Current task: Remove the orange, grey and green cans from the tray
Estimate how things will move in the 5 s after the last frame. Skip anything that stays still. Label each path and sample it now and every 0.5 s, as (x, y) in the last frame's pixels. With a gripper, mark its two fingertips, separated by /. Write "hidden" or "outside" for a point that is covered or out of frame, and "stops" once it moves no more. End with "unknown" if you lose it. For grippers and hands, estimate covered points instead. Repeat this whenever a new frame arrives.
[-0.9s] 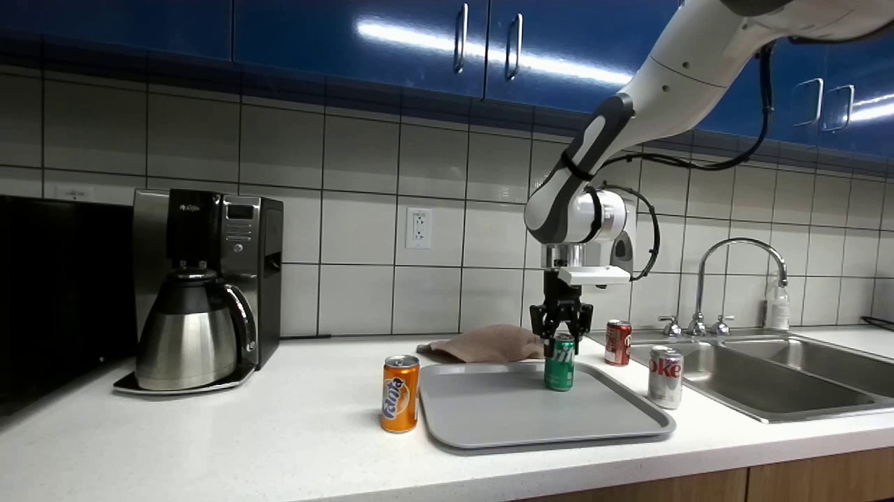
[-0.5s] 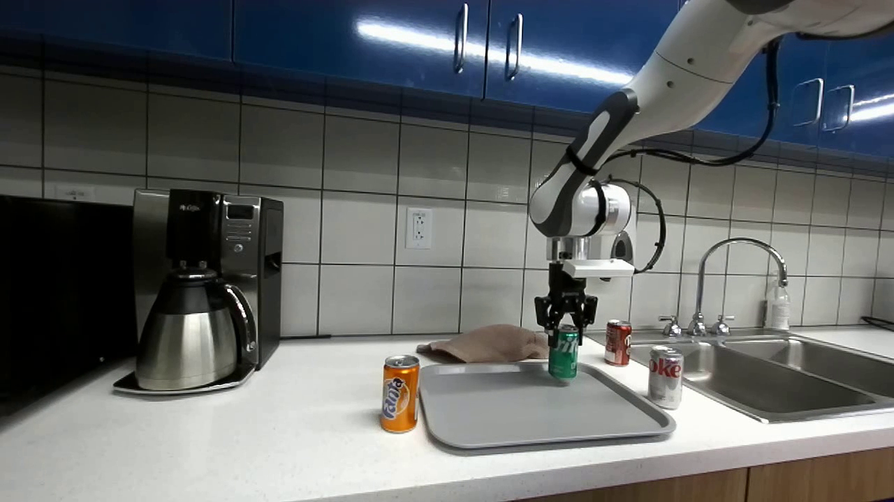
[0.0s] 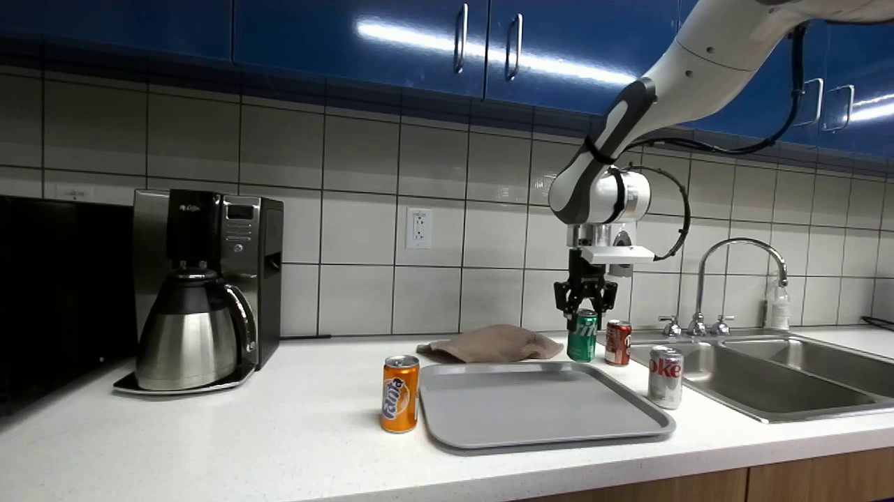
green soda can: (583, 336) (603, 332) (620, 335) (633, 341) (636, 350) (633, 351) (630, 355) stops
gripper: (595, 329)/(573, 331) (617, 325)/(595, 327) (634, 327)/(611, 329) (648, 334)/(624, 336) (650, 344)/(626, 346) (648, 345)/(624, 347) (645, 348)/(621, 350) (644, 349)/(620, 351) (646, 348)/(618, 350) (648, 334)/(613, 337) (647, 316)/(612, 318)

